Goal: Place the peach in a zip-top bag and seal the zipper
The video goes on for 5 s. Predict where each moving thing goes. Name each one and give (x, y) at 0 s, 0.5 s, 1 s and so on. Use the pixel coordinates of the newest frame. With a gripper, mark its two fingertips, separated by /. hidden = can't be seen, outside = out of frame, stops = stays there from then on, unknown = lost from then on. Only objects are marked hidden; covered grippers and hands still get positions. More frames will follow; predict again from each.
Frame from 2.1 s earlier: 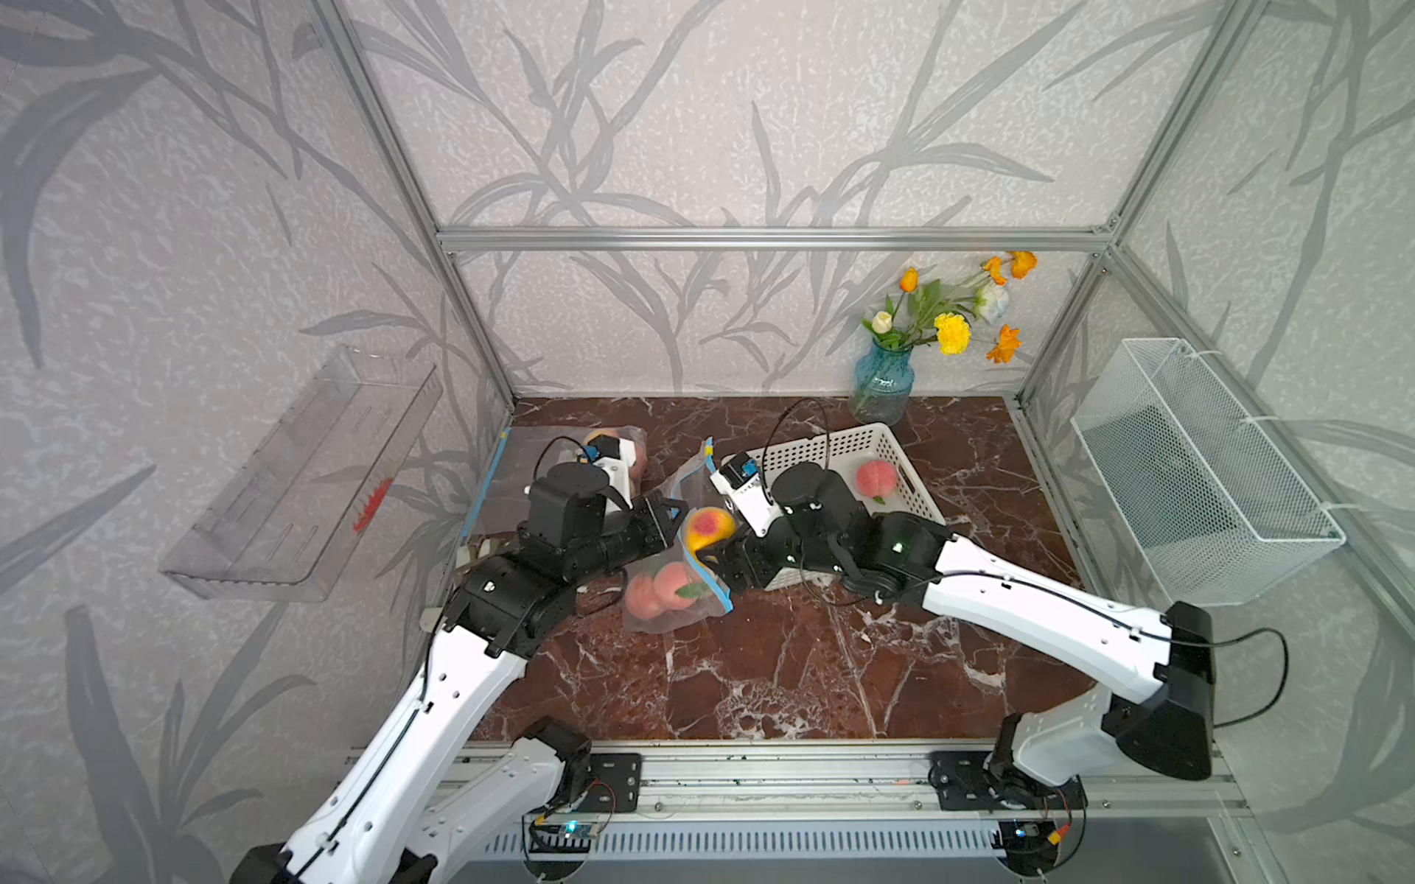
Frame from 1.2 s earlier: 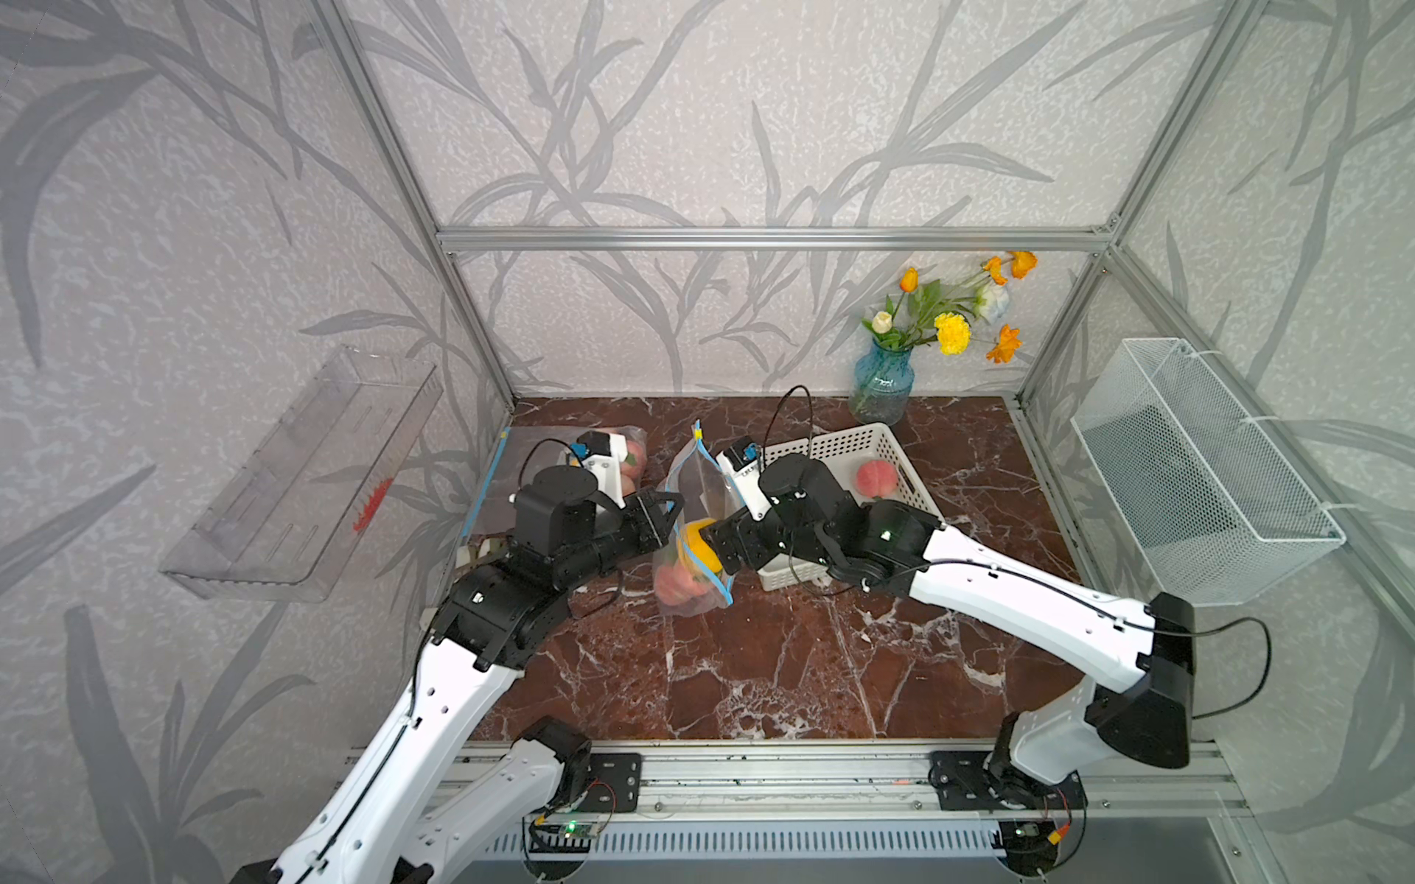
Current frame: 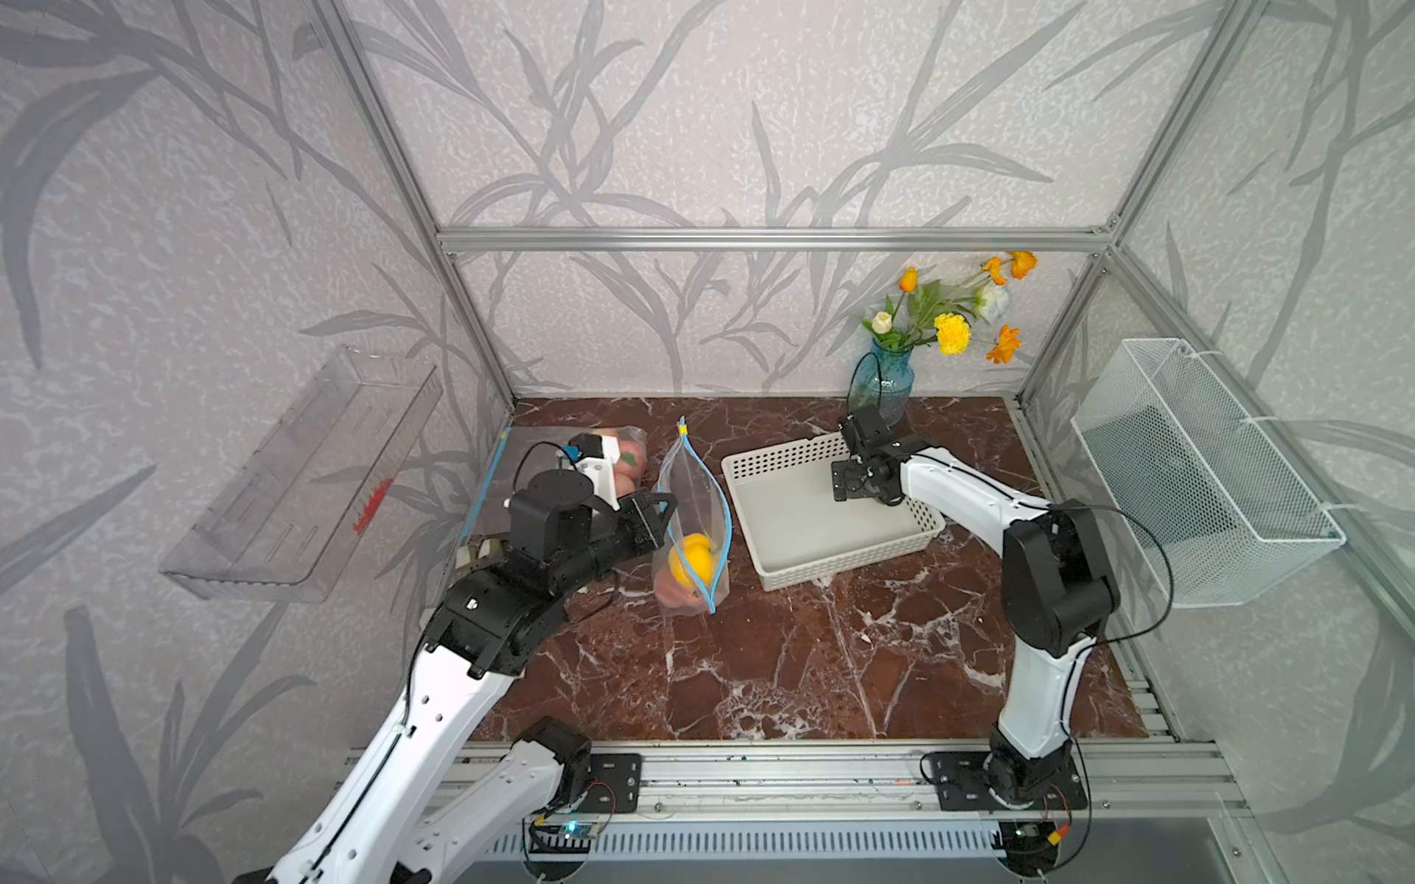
pink peach: hidden hidden hidden hidden (864, 486) (825, 470) (779, 480) (730, 506) (728, 506) (717, 502) (698, 510)
robot's left gripper: (674, 499)/(675, 499) (673, 500)/(674, 500) (673, 501)/(674, 500) (673, 501)/(674, 501) (673, 502)/(674, 502) (695, 503)/(696, 503) (705, 498)/(705, 497) (701, 497)/(703, 497) (685, 497)/(686, 496) (679, 498)/(680, 497) (672, 500)/(673, 499)
robot's right gripper: (848, 482)/(901, 479) (850, 489)/(896, 484) (848, 490)/(890, 487) (843, 474)/(883, 470) (847, 485)/(882, 482) (826, 465)/(858, 462) (756, 507)/(777, 486) (724, 527)/(745, 503) (718, 528)/(747, 501) (708, 526)/(740, 495) (688, 533)/(728, 496)

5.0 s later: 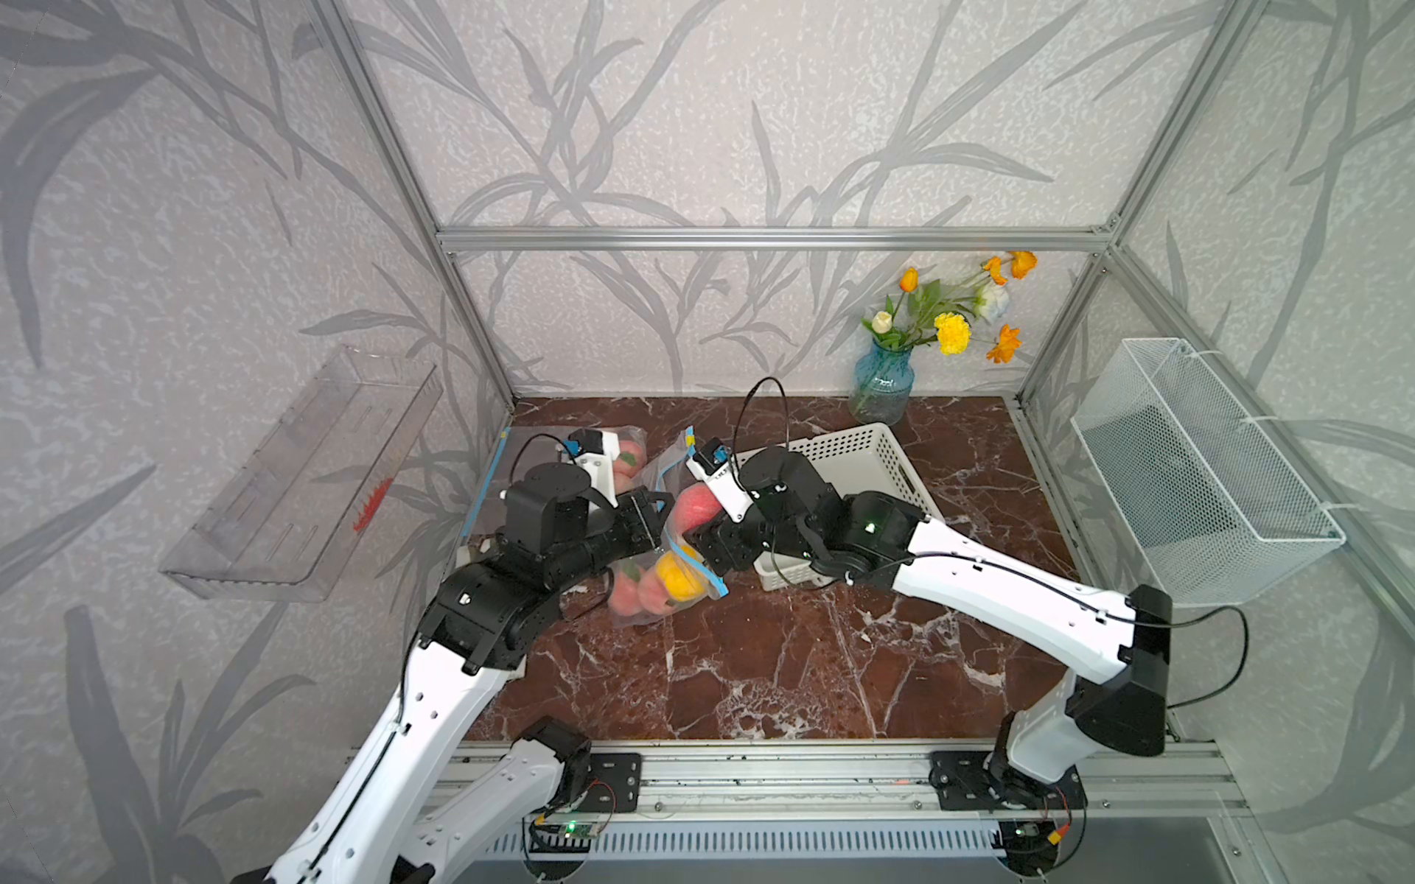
clear zip-top bag with blue zipper: (668, 541) (690, 535) (687, 535) (692, 533) (696, 526) (693, 522) (678, 518) (696, 519) (746, 521) (755, 525) (761, 544)
yellow peach: (683, 572) (699, 570) (699, 570) (704, 569) (714, 552) (710, 549) (693, 549) (698, 547) (728, 542) (732, 548) (739, 564)
pink peach: (696, 511) (699, 511) (695, 507) (683, 533) (668, 544) (668, 544) (658, 549) (676, 562) (716, 572) (717, 576) (728, 591)
robot's left gripper: (672, 500)/(673, 499) (667, 500)/(669, 500) (669, 500)/(670, 500) (670, 498)/(671, 498) (672, 483)/(673, 482) (674, 477)/(675, 476) (666, 478)/(669, 476) (622, 502)/(667, 480) (630, 503)/(685, 499) (677, 455)/(716, 456) (703, 449)/(726, 473)
robot's right gripper: (687, 534)/(727, 496) (706, 538)/(752, 496) (718, 543)/(765, 508) (701, 528)/(752, 499) (746, 583)/(783, 542) (712, 581)/(738, 549) (715, 555)/(723, 546) (725, 526)/(727, 523) (822, 493)/(824, 491) (829, 513)/(831, 511) (826, 535)/(827, 532)

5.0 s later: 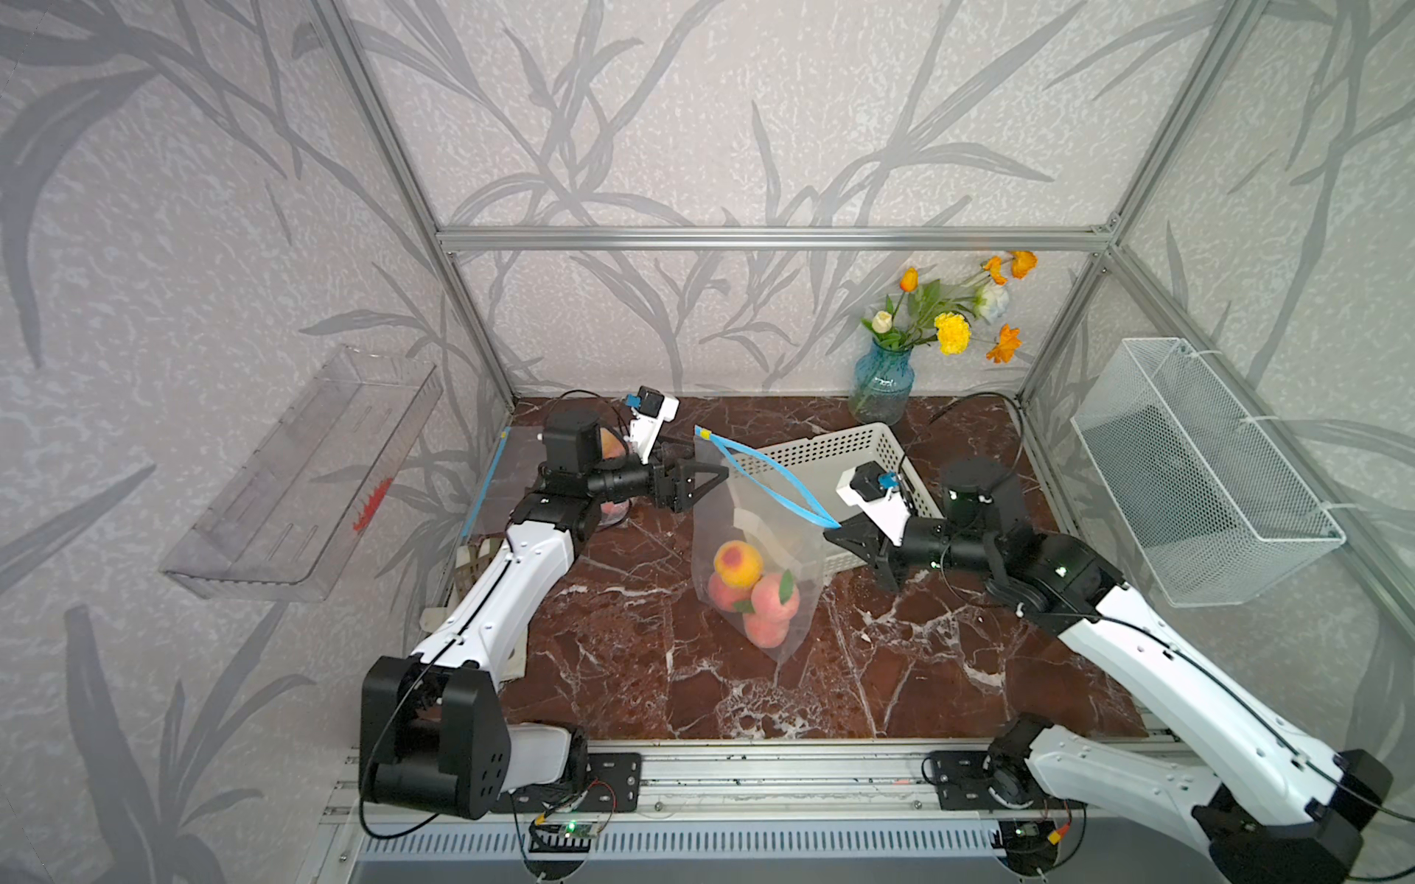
robot's left gripper: (702, 448)/(725, 472) (709, 466)/(715, 480) (707, 478)/(707, 479) (707, 484)/(707, 485) (711, 487)/(711, 488) (712, 492)/(713, 493) (713, 496)/(714, 497) (714, 496)/(714, 497) (709, 488)/(713, 497) (707, 488)/(707, 489) (687, 461)/(688, 462)
robot's right gripper: (825, 535)/(826, 532) (839, 515)/(841, 512) (852, 506)/(854, 503) (805, 497)/(833, 455) (711, 499)/(724, 460) (702, 490)/(707, 473) (701, 489)/(704, 476) (703, 484)/(704, 478) (702, 485)/(704, 479) (726, 487)/(727, 481) (786, 488)/(789, 482)

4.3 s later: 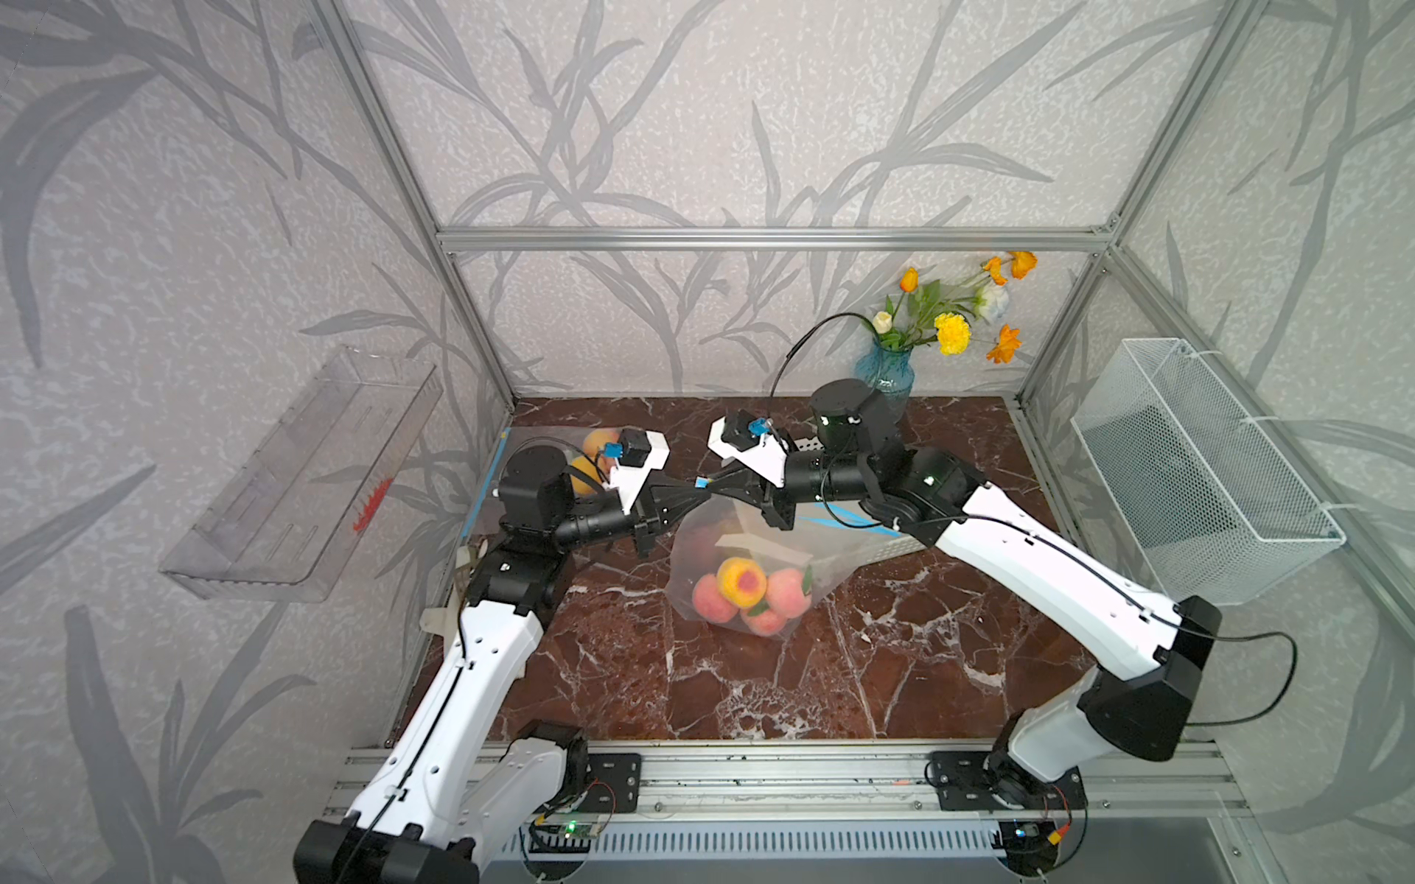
clear zip-top bag with blue zipper: (772, 552) (754, 544) (737, 535) (719, 528) (701, 527) (668, 517) (641, 515) stops
yellow peach: (741, 581) (729, 572) (717, 562) (705, 555) (690, 555) (667, 552) (647, 549) stops
pink peach: (714, 597) (704, 589) (694, 581) (683, 575) (669, 576) (657, 585) (649, 590) stops
robot's left gripper: (707, 490)/(707, 491) (698, 472)/(699, 473) (672, 451)/(673, 452) (648, 441)/(649, 442) (638, 448)/(639, 448) (579, 468)/(580, 468) (506, 511)/(563, 474) (495, 581)/(550, 543) (517, 559)/(575, 537) (542, 535)/(599, 523) (549, 528)/(604, 518)
robot's right gripper: (710, 485)/(712, 478) (761, 488)/(764, 482) (810, 493)/(812, 487) (825, 501)/(828, 495) (813, 504)/(816, 498) (763, 477)/(800, 448) (850, 476)/(911, 463) (941, 538)/(1007, 543) (954, 540)/(1017, 550) (920, 536)/(977, 534) (915, 524)/(970, 520)

